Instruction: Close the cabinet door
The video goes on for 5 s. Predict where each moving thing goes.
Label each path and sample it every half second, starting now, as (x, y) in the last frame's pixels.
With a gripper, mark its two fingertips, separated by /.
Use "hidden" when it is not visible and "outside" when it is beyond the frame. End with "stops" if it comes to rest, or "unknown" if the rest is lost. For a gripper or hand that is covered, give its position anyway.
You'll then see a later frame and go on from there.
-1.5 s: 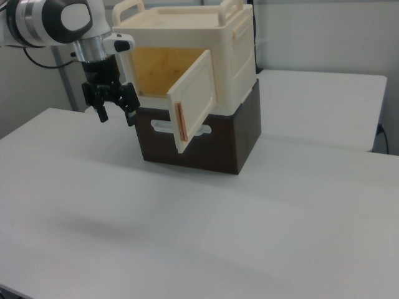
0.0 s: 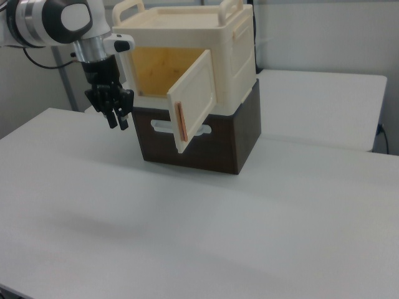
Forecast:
cream cabinet door with copper handle: (193, 99) (193, 99) (193, 99) (189, 98) (175, 93) (169, 83) (170, 78) (171, 76) stops
gripper: (127, 128)/(116, 127) (123, 124)/(122, 124) (150, 76)/(150, 76) (196, 78)/(196, 78) (171, 87)/(171, 86) (156, 81)/(156, 81) (161, 64)/(161, 64) (168, 59)/(168, 59) (172, 60)/(172, 60) (171, 69)/(170, 69) (156, 107)/(156, 107)

